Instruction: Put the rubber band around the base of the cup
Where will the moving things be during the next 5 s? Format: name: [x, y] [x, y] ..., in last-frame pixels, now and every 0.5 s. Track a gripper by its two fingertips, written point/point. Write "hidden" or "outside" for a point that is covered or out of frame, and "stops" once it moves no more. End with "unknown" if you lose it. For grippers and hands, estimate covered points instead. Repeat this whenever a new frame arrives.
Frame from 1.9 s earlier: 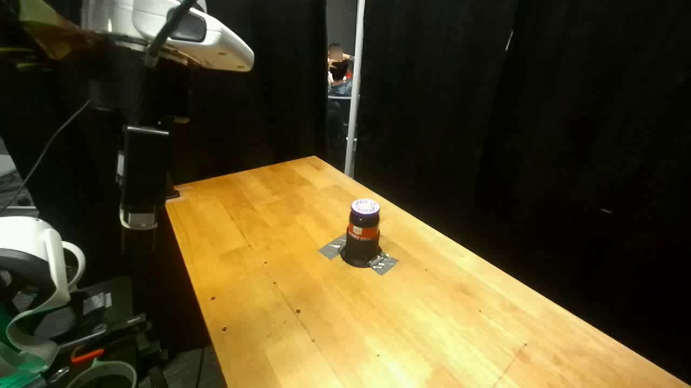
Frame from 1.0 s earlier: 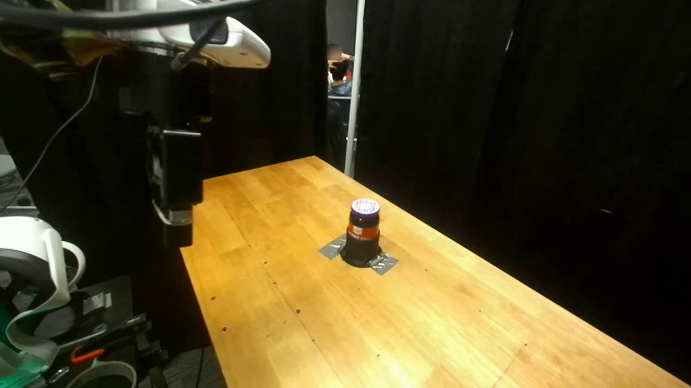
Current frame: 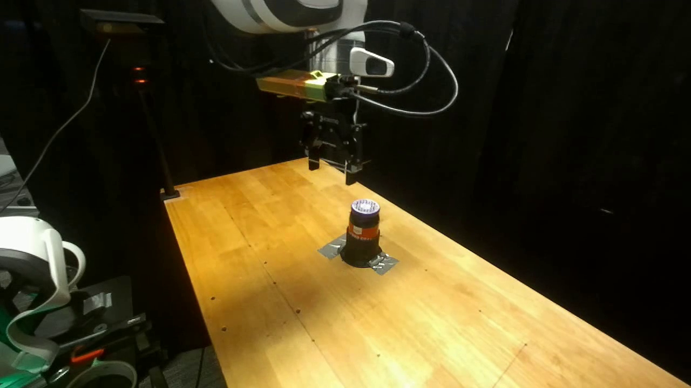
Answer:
rubber band: [334, 165] [366, 166] [370, 179] [372, 193] [371, 202] [371, 205] [372, 205] [370, 207] [368, 209] [367, 208] [362, 209]
gripper: [351, 184]/[316, 170] [381, 184]/[350, 168] [389, 203]/[360, 185] [387, 213]/[360, 194] [382, 219]/[356, 200] [381, 223]/[355, 204] [384, 220]/[359, 201] [382, 224]/[357, 204] [378, 226]/[353, 206] [378, 226]/[353, 206] [370, 229]/[344, 209]

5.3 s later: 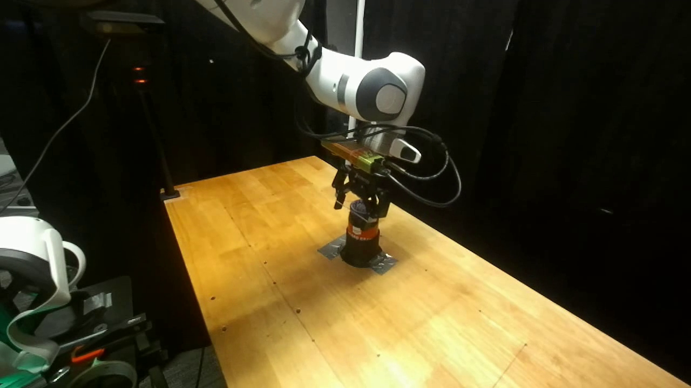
gripper: [363, 230]/[338, 210] [360, 231]/[333, 213] [348, 233]/[335, 225] [342, 235]/[337, 231] [343, 237]/[337, 233] [350, 231]/[344, 228] [343, 223]/[336, 220] [335, 222]/[329, 219] [333, 220]/[327, 218] [343, 204]/[336, 203] [335, 224]/[329, 222]

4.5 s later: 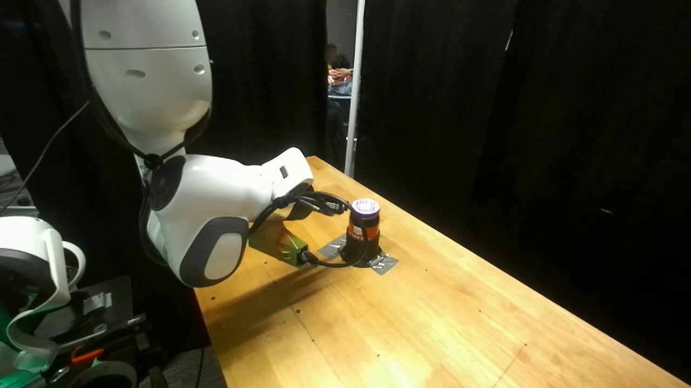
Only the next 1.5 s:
gripper: [344, 204]/[337, 202] [334, 226]/[328, 224] [310, 260]/[304, 257] [309, 282]/[302, 278]

